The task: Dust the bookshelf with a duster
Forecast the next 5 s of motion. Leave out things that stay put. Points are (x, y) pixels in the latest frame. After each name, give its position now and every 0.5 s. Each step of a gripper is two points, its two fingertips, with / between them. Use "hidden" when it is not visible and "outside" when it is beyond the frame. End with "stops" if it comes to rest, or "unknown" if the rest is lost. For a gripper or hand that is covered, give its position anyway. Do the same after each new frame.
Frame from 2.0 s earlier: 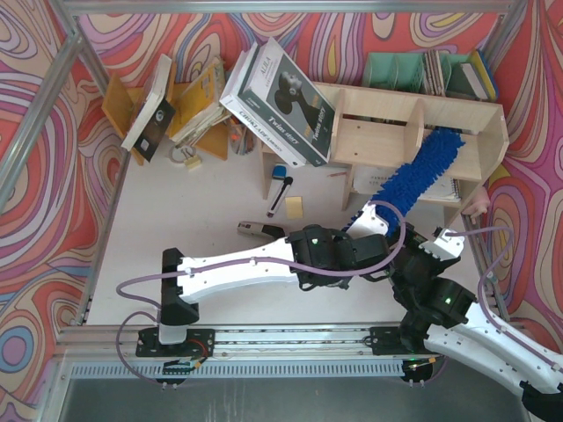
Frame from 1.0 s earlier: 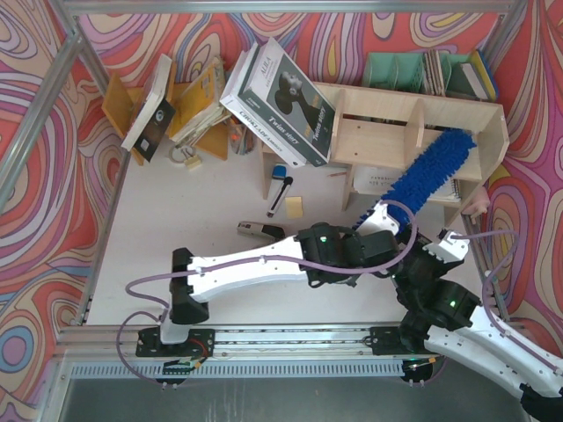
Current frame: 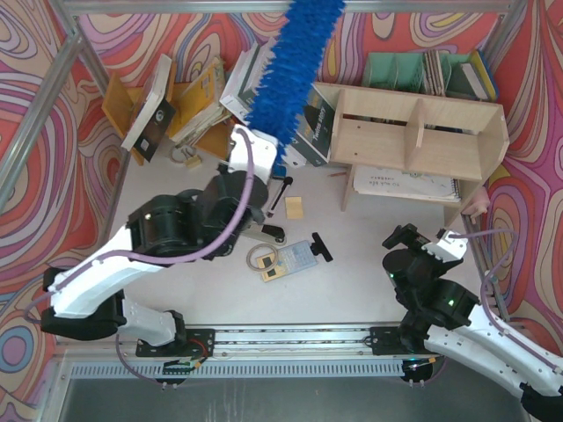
blue fluffy duster: (289, 81) (196, 77) (192, 107) (203, 127) (214, 147) (225, 158) (234, 162) (235, 162) (239, 175) (242, 184) (244, 188)
robot's left gripper: (248, 177)/(260, 181) (179, 184)/(191, 186) (176, 210)/(187, 211) (189, 220)/(199, 222) (191, 223)/(201, 225) (206, 228)/(215, 230) (214, 232)/(223, 234) (214, 230)/(223, 232) (214, 245)/(223, 247) (212, 249)/(221, 251) (217, 243)/(225, 245)

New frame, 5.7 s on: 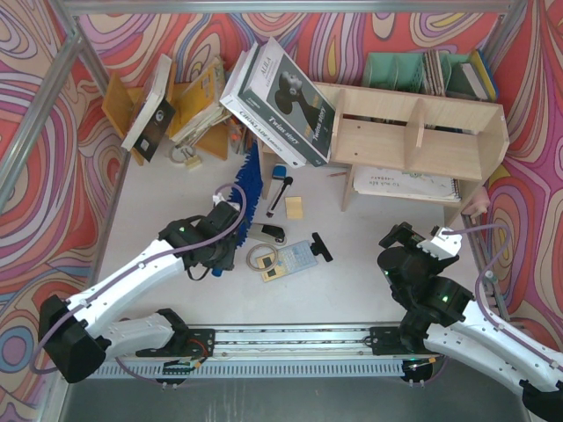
blue fluffy duster: (246, 193) (236, 174) (247, 189) (249, 192) (244, 180) (248, 198) (244, 190) (240, 183) (235, 174) (219, 159) (215, 155)
robot's left gripper: (222, 263)/(231, 265) (216, 240)/(225, 242) (225, 260)/(234, 261) (226, 261)/(234, 262) (227, 252)/(236, 253) (229, 270)/(238, 271) (228, 251)/(237, 252) (228, 269)/(236, 270) (220, 249)/(229, 249) (199, 227)/(209, 228) (186, 216)/(196, 217)

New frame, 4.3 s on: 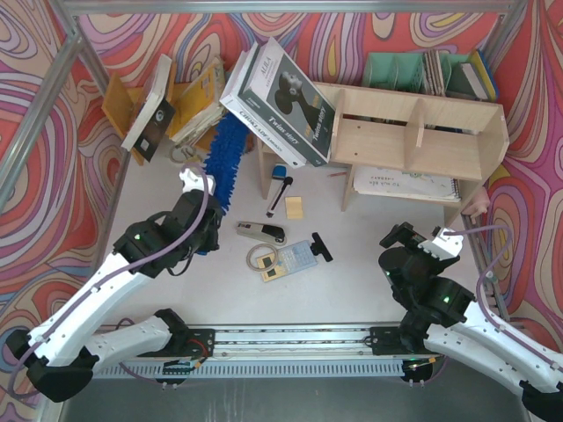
blue fluffy duster: (223, 162) (211, 153) (221, 158) (206, 145) (184, 127) (165, 102) (247, 100) (328, 99) (384, 131) (396, 187) (394, 207)
robot's left gripper: (207, 234)/(217, 234) (188, 217)/(198, 218) (197, 224)/(207, 226) (212, 235)/(221, 236) (199, 219)/(208, 219) (171, 209)/(181, 207) (180, 184)/(191, 185) (275, 192)/(284, 200) (315, 225)/(324, 233) (310, 253)/(317, 261) (314, 269)/(320, 277)
robot's right gripper: (398, 227)/(427, 245) (398, 227)/(427, 245) (397, 227)/(426, 245) (396, 227)/(425, 244) (395, 226)/(425, 244) (392, 225)/(422, 240) (385, 224)/(417, 238) (384, 226)/(415, 240) (396, 213)/(428, 228) (421, 178)/(454, 189) (408, 175)/(440, 184)

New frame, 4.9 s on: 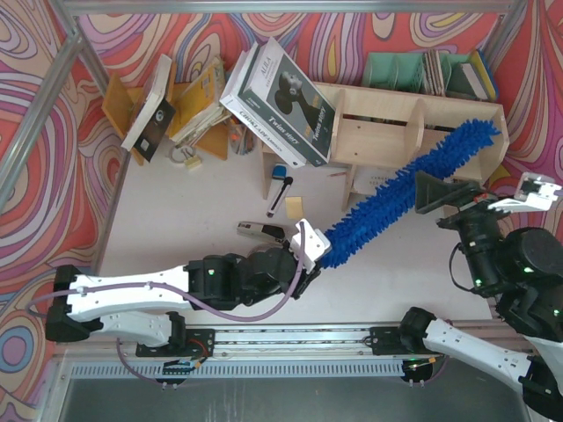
blue fluffy duster: (397, 201) (382, 228) (368, 225) (352, 211) (341, 207) (371, 209) (381, 209) (384, 208) (387, 207) (391, 210) (393, 210)
robot's left gripper: (314, 264)/(321, 272) (305, 280)/(311, 288) (298, 280)/(304, 288) (298, 267)/(304, 273) (295, 263)/(303, 268) (323, 260)/(330, 266) (307, 257)/(315, 263) (302, 258)/(309, 262) (337, 258)/(344, 263) (349, 264)/(355, 270) (341, 268)/(347, 274)
robot's right gripper: (419, 172)/(450, 180) (401, 184)/(435, 197) (414, 196)/(446, 215) (404, 207)/(436, 225) (392, 219)/(424, 233) stops

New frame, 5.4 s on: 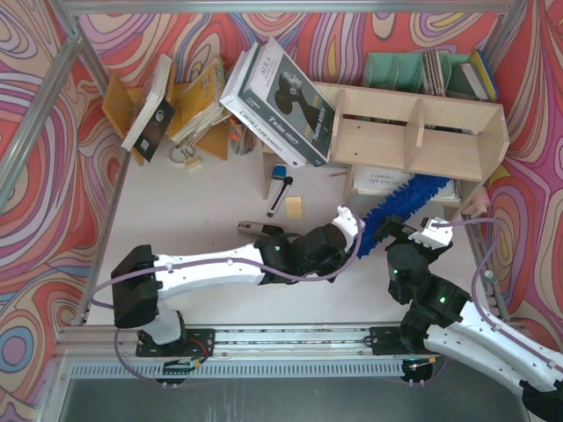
blue fluffy duster: (395, 211) (396, 215) (399, 219) (389, 215) (373, 213) (358, 211) (343, 209) (347, 208) (351, 206) (354, 203) (358, 205)
robot's left gripper: (339, 260)/(345, 266) (339, 266)/(345, 272) (336, 263)/(342, 270) (331, 263)/(337, 270) (331, 266)/(337, 272) (313, 257)/(321, 263) (303, 263)/(310, 267) (310, 257)/(318, 260) (321, 259)/(329, 262) stops

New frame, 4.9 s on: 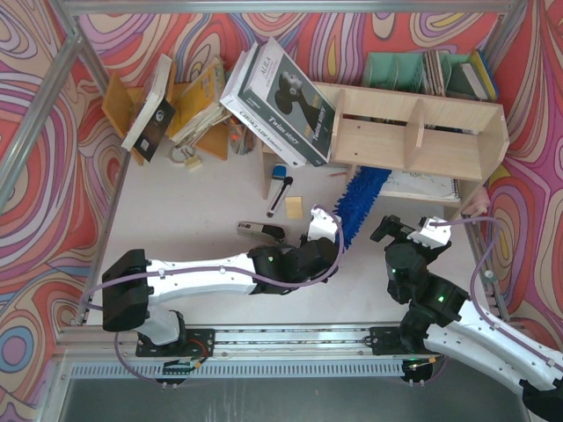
blue fluffy duster: (357, 204) (362, 207) (377, 210) (380, 210) (385, 214) (395, 229) (387, 242) (378, 256) (364, 244) (344, 234) (325, 232)
robot's left gripper: (323, 259)/(331, 262) (325, 264)/(332, 268) (338, 268)/(345, 274) (330, 258)/(337, 263) (335, 264)/(341, 269) (327, 274)/(333, 281) (317, 279)/(322, 286) (317, 289)/(321, 297) (310, 279)/(316, 285) (295, 274)/(302, 279) (289, 276)/(295, 281)
robot's right gripper: (387, 218)/(419, 232) (388, 218)/(419, 232) (392, 221)/(423, 237) (393, 223)/(424, 238) (393, 223)/(424, 238) (394, 220)/(424, 235) (401, 209)/(432, 227) (404, 209)/(435, 228) (399, 217)/(429, 235) (396, 228)/(425, 245) (392, 229)/(422, 246)

